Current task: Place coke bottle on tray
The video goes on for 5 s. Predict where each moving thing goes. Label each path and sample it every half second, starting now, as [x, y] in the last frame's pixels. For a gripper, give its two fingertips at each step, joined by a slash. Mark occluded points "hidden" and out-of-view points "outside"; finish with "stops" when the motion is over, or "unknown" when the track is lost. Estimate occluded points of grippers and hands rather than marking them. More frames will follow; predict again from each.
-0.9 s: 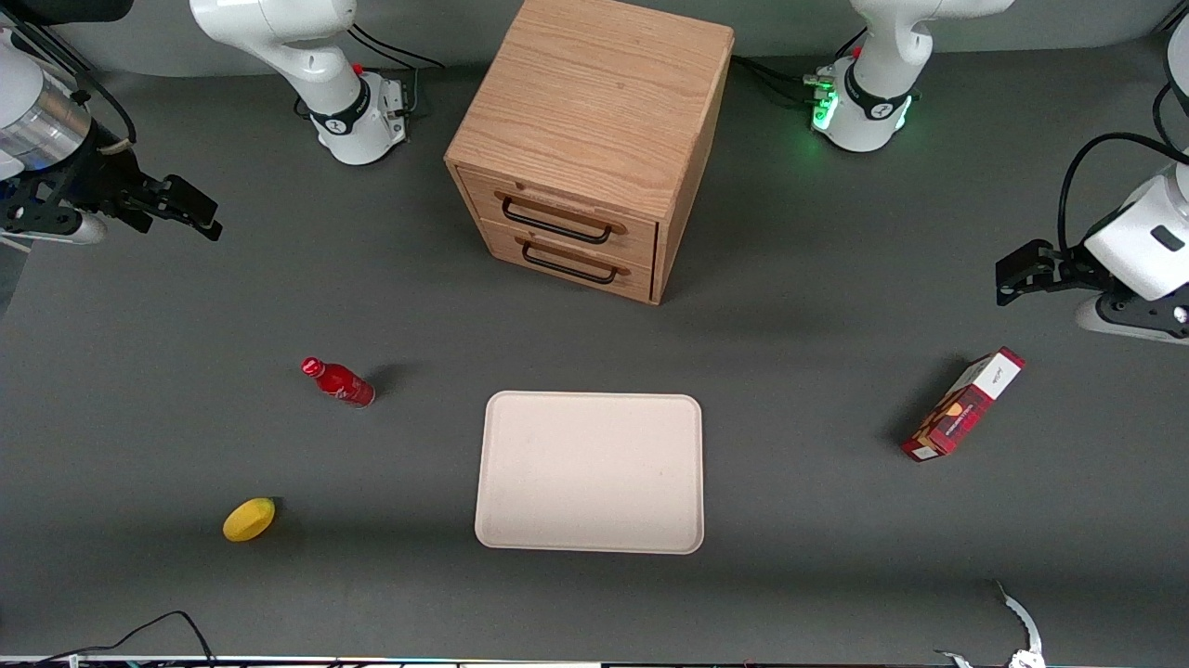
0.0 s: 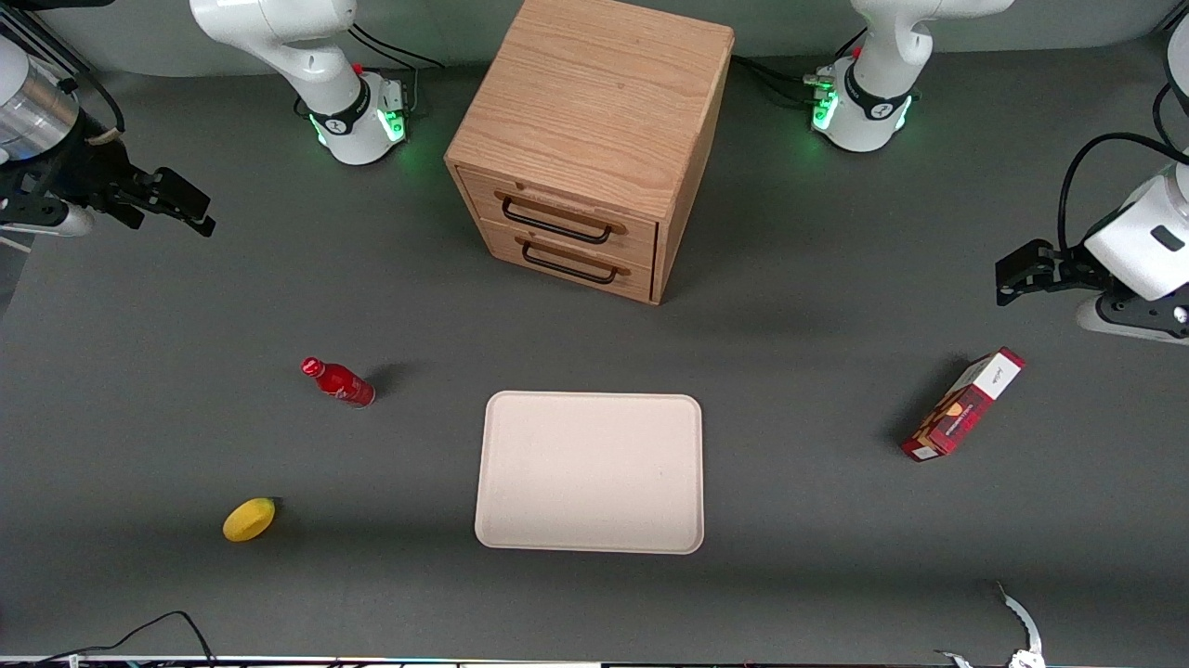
red coke bottle: [340, 382] [340, 382] [340, 382] [340, 382] [340, 382] [329, 378] [291, 365] [336, 398] [422, 456] [476, 489] [489, 500]
gripper: [144, 225]/[210, 232] [175, 310]/[239, 316] [251, 369]/[306, 376] [283, 367]/[334, 373] [288, 365]/[334, 370] [306, 368]/[323, 371] [268, 355]/[287, 357] [238, 330]/[260, 333] [382, 436]/[401, 444] [449, 476]/[465, 487] [461, 481]/[478, 493]

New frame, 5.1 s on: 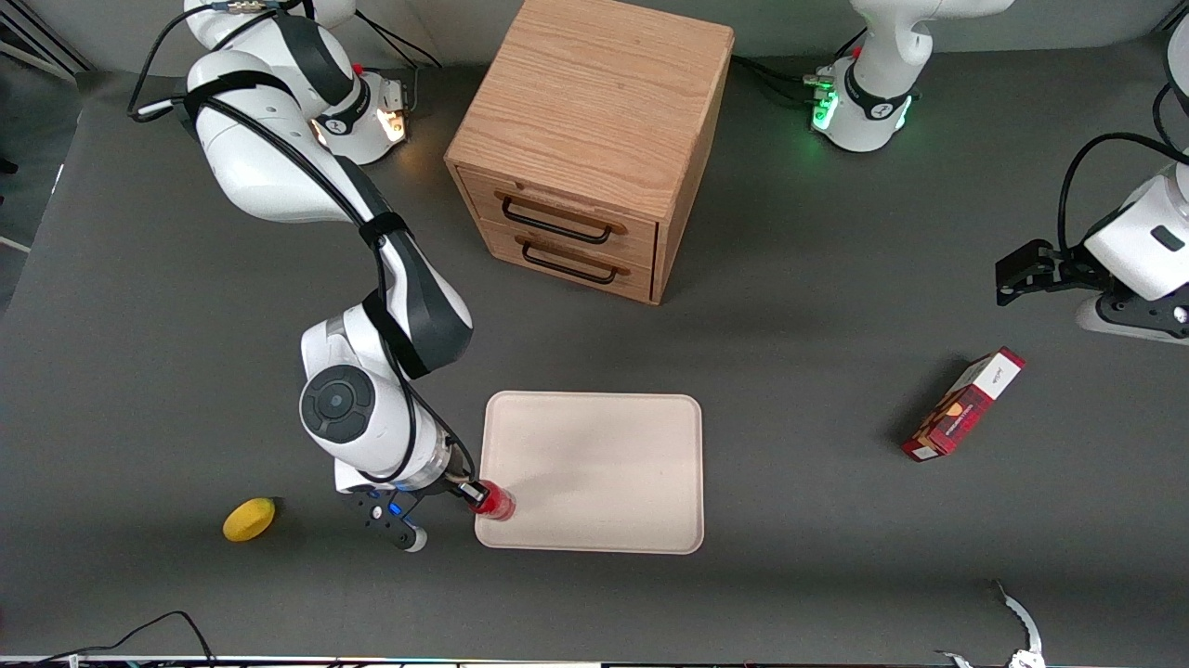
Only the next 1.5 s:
gripper: [459, 480]/[479, 495] [421, 464]/[469, 497] [251, 320]/[323, 338] [127, 250]/[193, 260]

